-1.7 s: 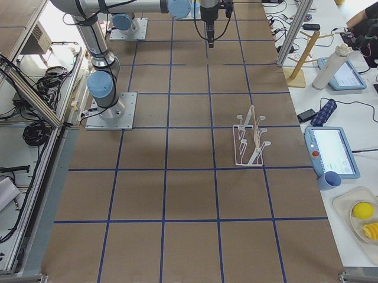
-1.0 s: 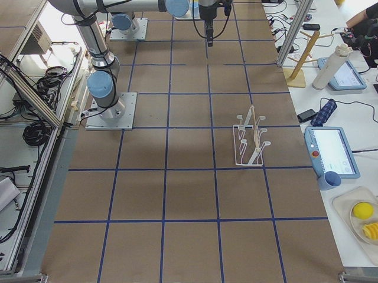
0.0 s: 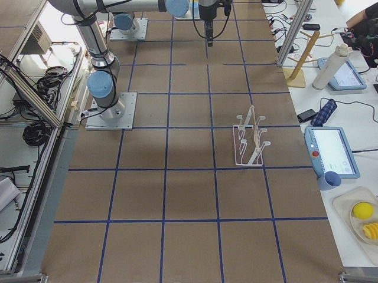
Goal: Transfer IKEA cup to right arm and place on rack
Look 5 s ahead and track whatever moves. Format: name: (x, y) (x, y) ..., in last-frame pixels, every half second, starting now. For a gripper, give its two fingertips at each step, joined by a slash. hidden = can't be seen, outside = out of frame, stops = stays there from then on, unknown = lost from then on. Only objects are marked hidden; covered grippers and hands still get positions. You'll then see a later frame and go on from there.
robot's left gripper: outside outside outside outside outside/(197, 2) (201, 3)/(198, 6) (201, 5)/(197, 8) (200, 7)/(197, 9) (199, 9)/(198, 10) (201, 6)/(201, 6) (204, 3)/(204, 3)
robot's right gripper: (210, 35)/(210, 46) (210, 35)/(210, 46) (210, 35)/(210, 47) (210, 35)/(211, 47) (210, 35)/(210, 47) (210, 35)/(210, 47) (210, 35)/(210, 47) (212, 36)/(212, 48) (216, 49)/(215, 63) (214, 56)/(210, 74) (213, 39)/(205, 59)

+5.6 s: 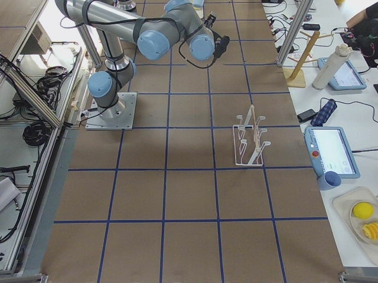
robot's left gripper: (199, 0)/outside outside outside (196, 1)/(197, 1) (196, 1)/(196, 1) (195, 2)/(195, 2) (194, 1)/(194, 1) (193, 1)/(194, 0) outside (191, 2)/outside (188, 6)/outside
robot's right gripper: (209, 19)/(199, 38) (202, 5)/(193, 24) outside/(191, 12) outside/(190, 9) outside/(191, 9) outside/(191, 5) outside/(192, 5) outside/(193, 4) outside/(194, 2) stops

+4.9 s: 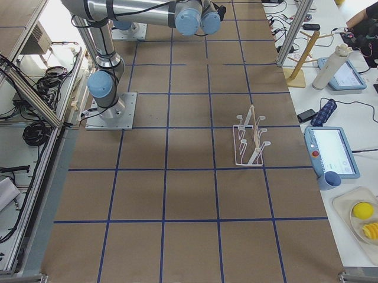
light blue cup: hidden hidden hidden hidden (232, 94) (234, 108) (238, 113) (236, 121) stops
robot's left gripper: (189, 5)/outside (190, 6)/outside outside outside outside stops
robot's right gripper: outside/(196, 2) outside/(199, 11) (206, 25)/(204, 38) (221, 57)/(222, 67) (234, 82)/(235, 91) (238, 100)/(239, 109) (241, 107)/(241, 116) (244, 107)/(245, 118) (244, 99)/(246, 111) (232, 65)/(235, 77) (208, 39)/(209, 50)

